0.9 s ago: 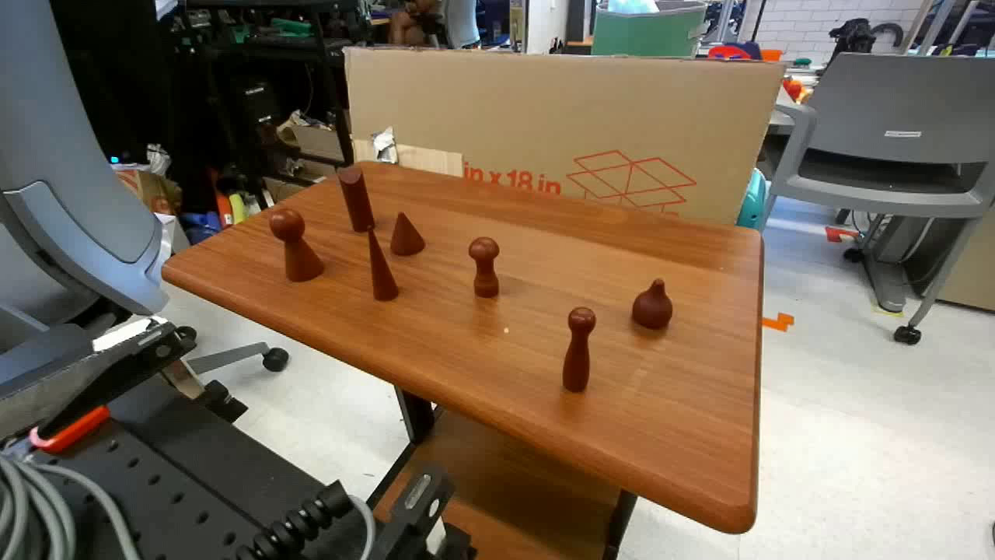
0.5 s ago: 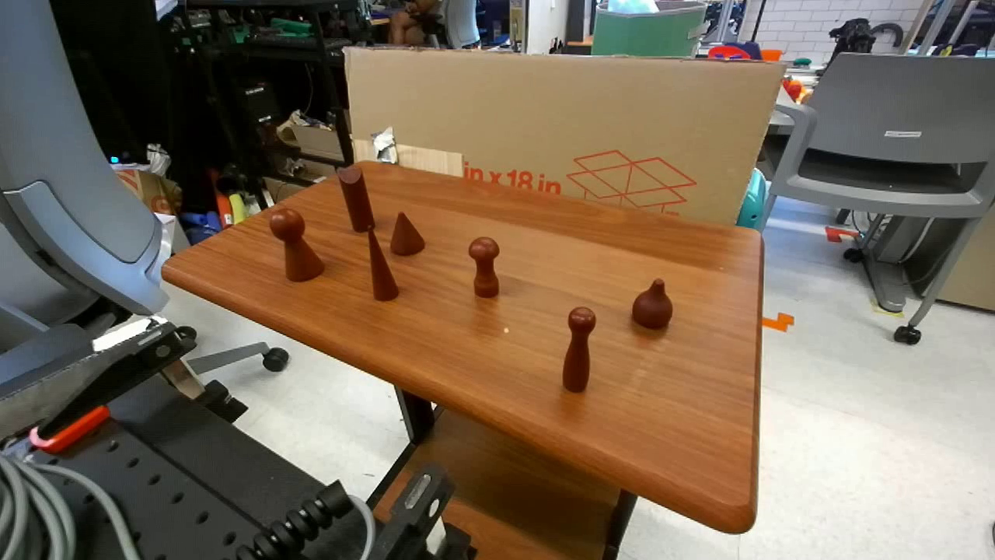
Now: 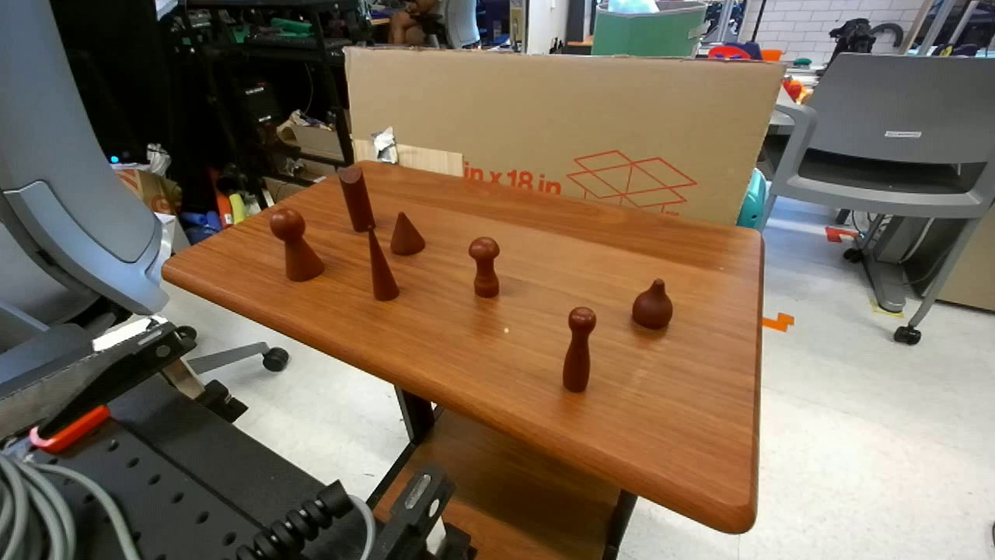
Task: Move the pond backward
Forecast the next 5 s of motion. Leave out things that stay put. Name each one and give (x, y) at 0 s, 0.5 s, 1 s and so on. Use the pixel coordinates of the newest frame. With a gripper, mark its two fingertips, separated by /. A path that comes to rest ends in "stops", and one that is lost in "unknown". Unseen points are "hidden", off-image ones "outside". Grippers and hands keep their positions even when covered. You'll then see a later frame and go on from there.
round-headed wooden pawn: (485, 266) (485, 266) (485, 266) (485, 266) (485, 266) (485, 266) (486, 261) (505, 243) (556, 214) (602, 194) (594, 226)
gripper: outside outside (566, 193)/(454, 178) (569, 248)/(472, 241) (533, 246)/(444, 242) (525, 279)/(445, 273) (503, 285)/(470, 282) (521, 253)/(494, 247) (605, 168)/(576, 163) (614, 223)/(590, 216) (608, 248)/(581, 240)

